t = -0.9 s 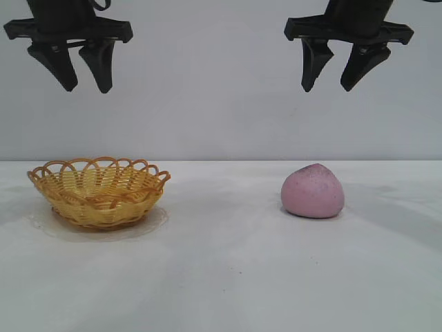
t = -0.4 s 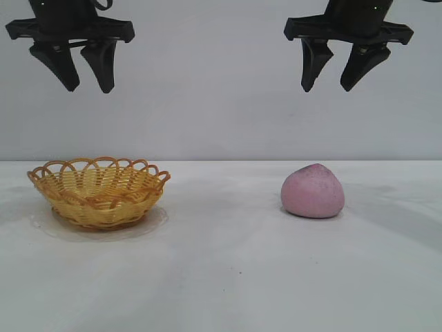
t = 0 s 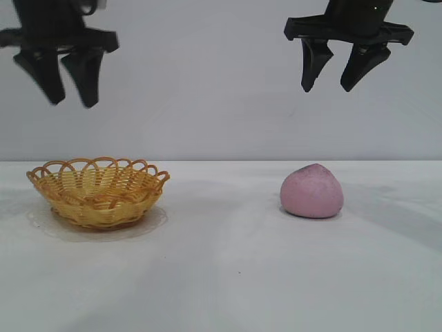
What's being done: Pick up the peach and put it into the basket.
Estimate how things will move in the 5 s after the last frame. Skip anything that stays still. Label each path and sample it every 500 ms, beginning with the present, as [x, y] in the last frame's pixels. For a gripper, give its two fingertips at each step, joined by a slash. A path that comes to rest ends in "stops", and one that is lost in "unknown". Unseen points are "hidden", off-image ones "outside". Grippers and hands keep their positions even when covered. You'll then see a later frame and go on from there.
yellow wicker basket: [99, 193] [110, 191] [142, 178] [179, 192] [187, 199] stops
pink peach: [312, 192] [312, 192] [312, 192] [312, 192] [312, 192] [312, 192] [312, 192] [312, 192] [312, 192] [313, 194] [310, 157]
left gripper: [56, 104]/[90, 107] [69, 155]/[84, 156] [86, 173]/[95, 169] [105, 200]/[124, 189] [76, 180]/[118, 156] [17, 146]/[33, 137] outside outside outside outside outside
right gripper: [307, 91]/[347, 91] [307, 93]/[347, 92] [309, 96]/[350, 95] [312, 100]/[352, 99] [312, 101]/[353, 100] [308, 102]/[350, 102] [307, 103]/[348, 104] [308, 106]/[349, 106] [303, 110]/[344, 112] [306, 161]/[340, 160] [301, 151]/[322, 145]

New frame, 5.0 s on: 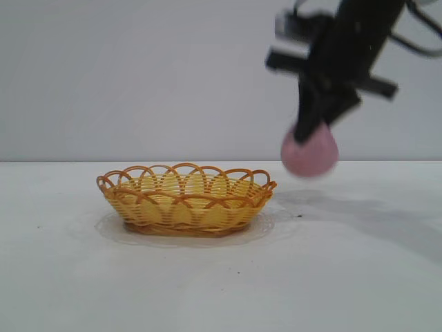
pink peach: [309, 149] [227, 168] [184, 178] [186, 184] [189, 188] stops
right gripper: [300, 143]/[318, 136] [220, 163]/[239, 154] [168, 170]/[201, 164] [262, 143]/[299, 140] [357, 122]/[397, 123] [397, 117]/[438, 117] outside outside outside outside outside

